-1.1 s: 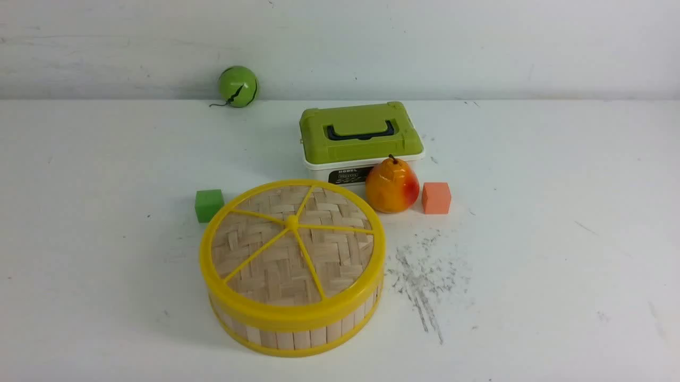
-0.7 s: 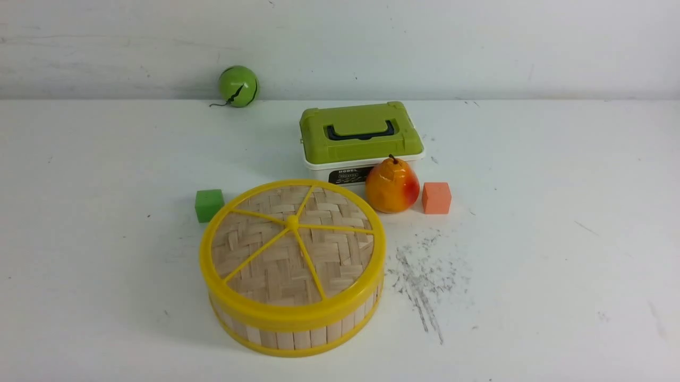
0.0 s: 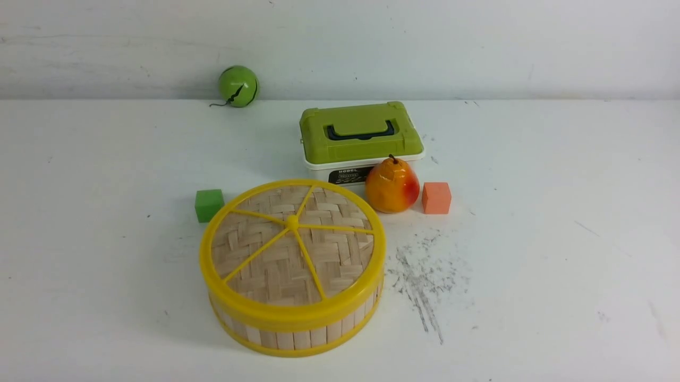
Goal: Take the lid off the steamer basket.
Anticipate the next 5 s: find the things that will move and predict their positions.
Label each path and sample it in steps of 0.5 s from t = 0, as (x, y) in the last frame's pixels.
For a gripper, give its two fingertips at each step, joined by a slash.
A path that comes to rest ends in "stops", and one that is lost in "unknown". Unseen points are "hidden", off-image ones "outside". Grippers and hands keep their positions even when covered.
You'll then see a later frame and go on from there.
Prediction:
yellow-rimmed woven bamboo lid: (292, 249) (292, 249) (292, 249) (292, 249) (292, 249) (292, 249) (292, 249) (292, 249) (292, 249) (340, 175) (545, 196)
robot's right gripper: outside outside outside outside outside (522, 160)/(523, 159) (312, 171)/(319, 167) (266, 218)/(294, 203) (272, 217)/(280, 213) (312, 99)/(322, 94) (524, 147)/(534, 145)

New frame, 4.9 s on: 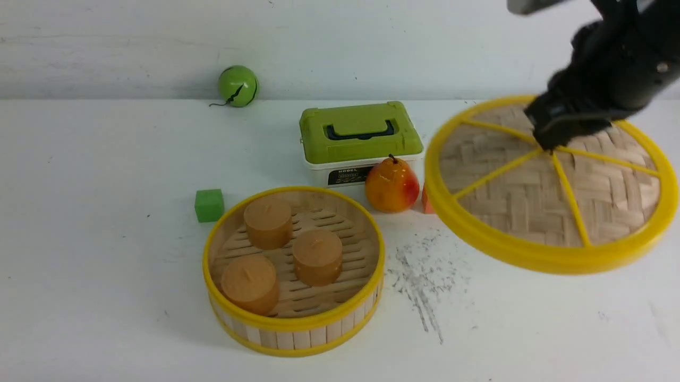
yellow-rimmed woven bamboo lid: (551, 184) (501, 277) (497, 280) stops
robot's right gripper: (518, 130)/(528, 127) (487, 237)/(495, 235) (477, 246)/(496, 243) (571, 149)/(581, 147) outside outside outside outside outside stops

